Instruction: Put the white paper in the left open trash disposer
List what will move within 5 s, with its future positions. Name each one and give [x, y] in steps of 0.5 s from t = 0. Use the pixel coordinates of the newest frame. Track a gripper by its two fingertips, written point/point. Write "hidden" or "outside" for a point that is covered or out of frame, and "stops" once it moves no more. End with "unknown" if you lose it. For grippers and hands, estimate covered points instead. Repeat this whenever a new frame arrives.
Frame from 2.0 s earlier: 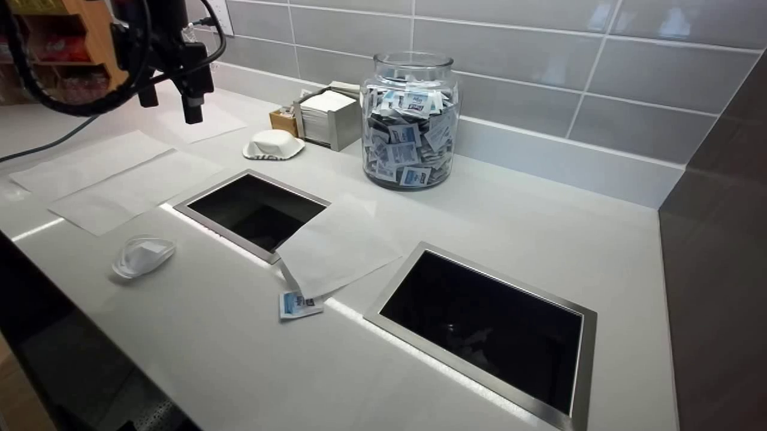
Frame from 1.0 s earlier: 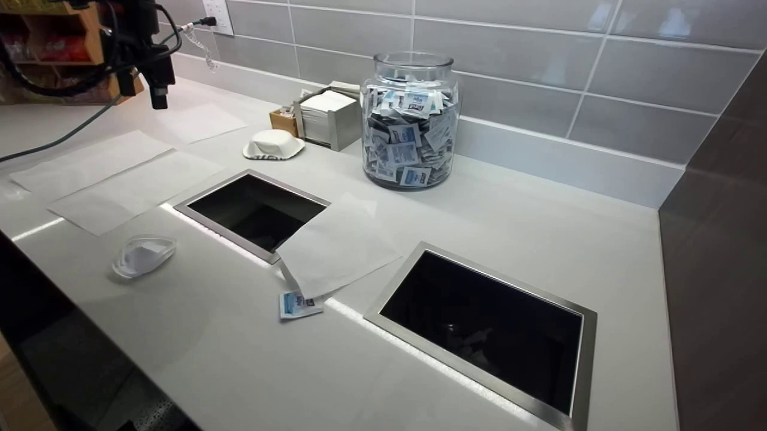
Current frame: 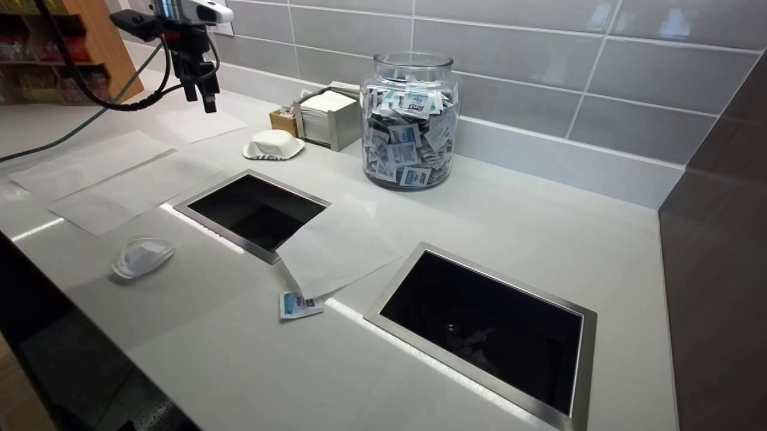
gripper: [213, 112]/[195, 102] [216, 112]/[199, 102] [227, 125]/[219, 113] [247, 132]/[242, 120] [260, 135]/[258, 124] [263, 140]/[262, 128] [265, 145]/[265, 132] [264, 148]/[265, 136] [266, 145]/[266, 138] stops

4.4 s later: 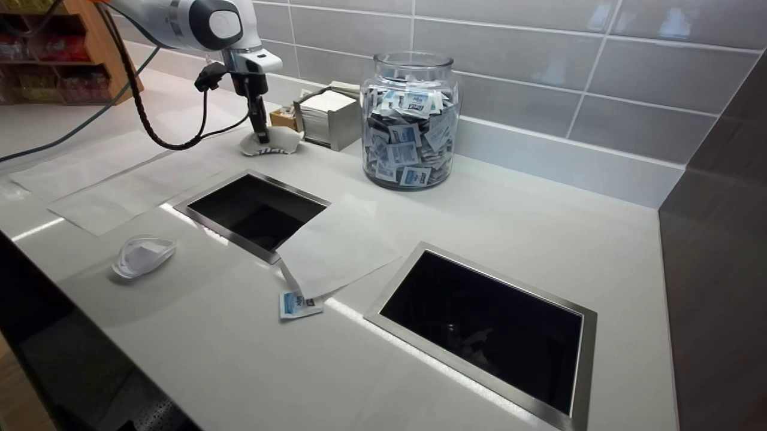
gripper: [266, 144]/[266, 139] [265, 142]/[266, 140] [265, 131]/[266, 127] [261, 135]/[263, 125] [271, 147]/[272, 134] [282, 149]/[282, 138] [285, 148]/[285, 142] [285, 147]/[285, 145] [286, 145]/[285, 141] [280, 137]/[280, 129] [258, 148]/[258, 139]

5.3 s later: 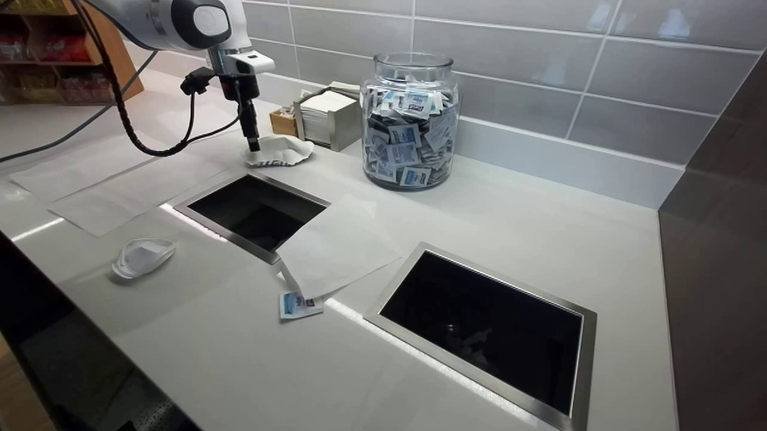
white paper tray: [279, 151] [277, 150] [275, 149] [273, 148] [274, 148] [277, 150] [277, 149] [277, 147] [284, 149] [293, 153] [282, 202]
gripper: [257, 150]/[256, 139] [263, 155]/[261, 145] [263, 155]/[263, 151] [263, 154]/[263, 153] [266, 149]/[263, 141] [280, 138]/[276, 124] [278, 148]/[275, 138] [279, 149]/[278, 146] [283, 146]/[283, 144] [299, 153]/[300, 152] [266, 182]/[268, 181]

